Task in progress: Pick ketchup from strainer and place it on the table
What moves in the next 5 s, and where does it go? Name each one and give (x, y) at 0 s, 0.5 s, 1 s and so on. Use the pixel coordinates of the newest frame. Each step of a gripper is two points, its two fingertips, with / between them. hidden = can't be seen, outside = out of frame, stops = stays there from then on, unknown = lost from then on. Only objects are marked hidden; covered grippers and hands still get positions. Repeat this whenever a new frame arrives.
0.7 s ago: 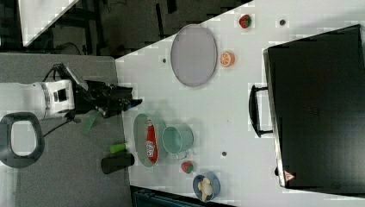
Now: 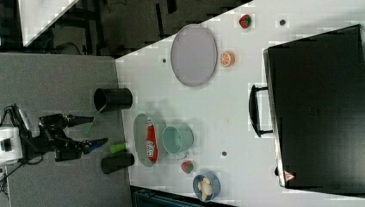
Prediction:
red ketchup bottle: (151, 142) (151, 142) (151, 142) (151, 142) (151, 141) (151, 141) (150, 141) (132, 141) (115, 141) (115, 122) (138, 100)
black robot gripper: (108, 140)/(94, 119) (117, 141)/(105, 128) (126, 143)/(117, 136) (135, 144)/(128, 145) (142, 144)/(136, 145) (149, 144)/(144, 144) (154, 144)/(149, 144) (137, 145)/(132, 145) (120, 146)/(114, 146) (120, 129)/(115, 128) (143, 109)/(137, 107)

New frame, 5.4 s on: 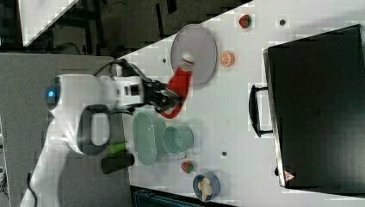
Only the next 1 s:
red ketchup bottle: (177, 89) (202, 114) (210, 117)
black robot gripper: (182, 101)/(175, 97) (205, 124)/(198, 119) (213, 126)/(206, 121)

